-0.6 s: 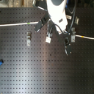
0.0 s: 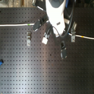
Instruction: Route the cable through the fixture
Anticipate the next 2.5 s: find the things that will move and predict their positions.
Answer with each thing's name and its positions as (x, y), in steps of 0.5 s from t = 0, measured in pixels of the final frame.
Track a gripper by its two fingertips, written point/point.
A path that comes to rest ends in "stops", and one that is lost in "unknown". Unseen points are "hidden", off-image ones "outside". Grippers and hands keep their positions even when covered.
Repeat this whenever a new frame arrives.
white cable with colored bands: (49, 22) (49, 25) (48, 23) (48, 24) (48, 26) (48, 26)
robot's right gripper: (54, 22)/(54, 21) (51, 26)/(51, 25) (46, 24)/(46, 23) (45, 25)/(45, 24) (45, 28)/(45, 27) (46, 28)/(46, 27)

